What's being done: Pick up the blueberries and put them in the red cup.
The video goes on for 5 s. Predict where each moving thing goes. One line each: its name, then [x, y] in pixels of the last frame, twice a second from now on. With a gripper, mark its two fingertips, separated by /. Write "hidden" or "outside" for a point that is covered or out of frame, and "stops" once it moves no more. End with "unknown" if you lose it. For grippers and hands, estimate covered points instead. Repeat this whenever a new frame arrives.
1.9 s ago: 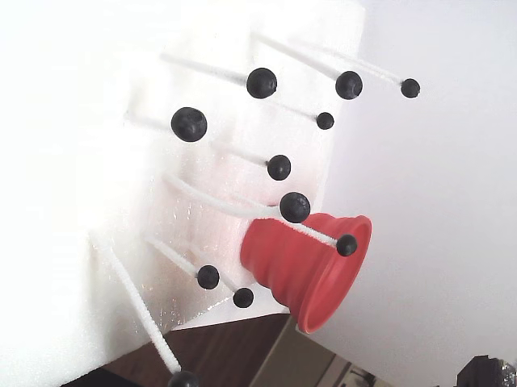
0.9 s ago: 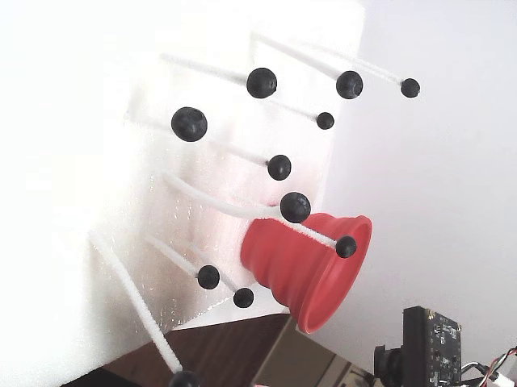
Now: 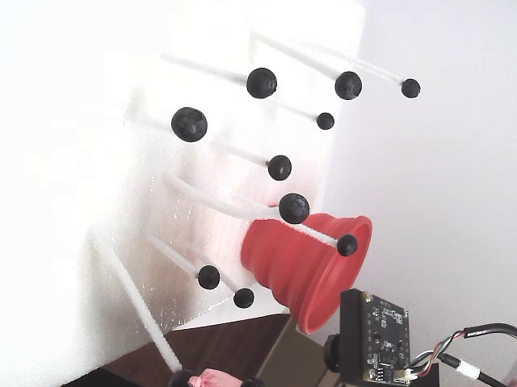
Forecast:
black gripper with pink fingertips: [191, 381]/[205, 385] [162, 382]/[177, 385] [146, 385]/[162, 385] [144, 382]/[160, 385] [146, 379]/[162, 385] [148, 382]/[163, 385] outside outside outside [273, 384]/[281, 385] [316, 372]/[322, 385]

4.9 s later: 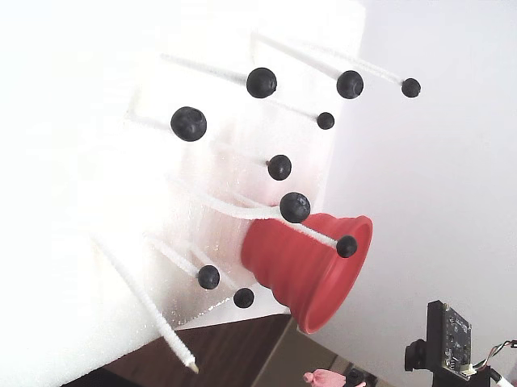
blueberry: hidden hidden [389, 368] [389, 360] [390, 353] [385, 340] [390, 330] hidden hidden hidden hidden
black gripper with pink fingertips: [306, 377]/[312, 385] [357, 353]/[364, 385] [376, 347]/[379, 376] [378, 341]/[380, 368] [380, 334]/[381, 361] [376, 322]/[376, 349] [382, 308]/[381, 339] [379, 299]/[378, 333] [375, 285]/[376, 319] [383, 276]/[383, 311] [364, 270]/[366, 305]

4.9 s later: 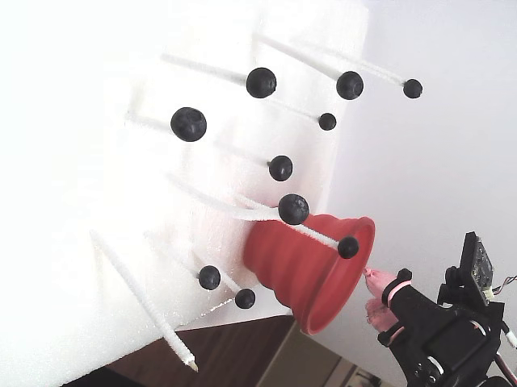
blueberry: [348, 247] [348, 247] hidden hidden [348, 248] [348, 249] [348, 251] [348, 252] [361, 253] [375, 266] [384, 288]
black gripper with pink fingertips: [366, 272]/[368, 306] [354, 264]/[357, 299] [343, 253]/[349, 289] [334, 240]/[343, 278] [334, 230]/[343, 268] [333, 227]/[342, 263] [331, 230]/[341, 263] [330, 233]/[339, 263] [344, 232]/[352, 262] [360, 245]/[366, 274] [370, 268]/[374, 296]

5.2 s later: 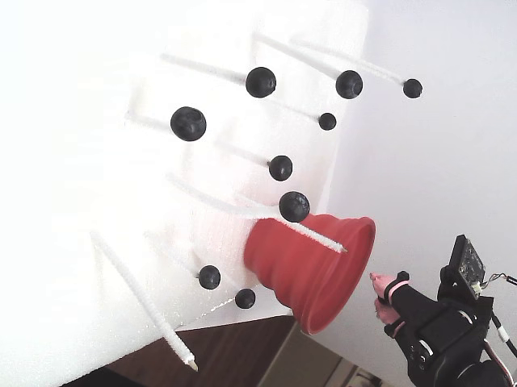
blueberry: [387, 297] [383, 309] [390, 313] hidden hidden hidden hidden hidden hidden hidden hidden
black gripper with pink fingertips: [372, 277]/[376, 305] [369, 289]/[373, 317] [377, 291]/[380, 321] [367, 293]/[371, 325] [357, 298]/[360, 330] [352, 301]/[355, 334] [330, 309]/[336, 343] [310, 311]/[318, 344] [294, 305]/[304, 338] [279, 300]/[291, 333] [264, 298]/[277, 330]

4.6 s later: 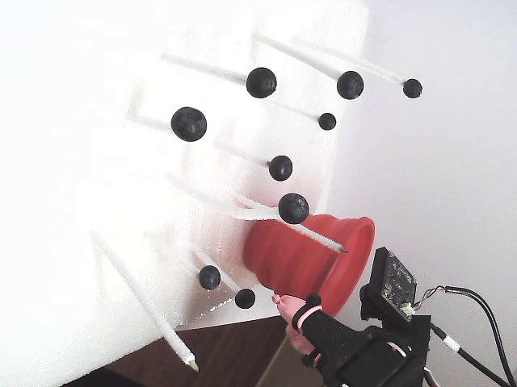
blueberry: [245, 298] [245, 298] [245, 298] [245, 298] hidden [245, 299] [243, 300] [239, 304] [243, 306] [258, 310] [286, 318]
black gripper with pink fingertips: [275, 299]/[288, 331] [261, 298]/[274, 330] [246, 297]/[260, 328] [232, 294]/[248, 325] [228, 285]/[245, 318] [231, 277]/[248, 312] [229, 278]/[246, 313] [224, 283]/[240, 317] [227, 285]/[244, 320] [243, 289]/[258, 323] [271, 298]/[285, 331]

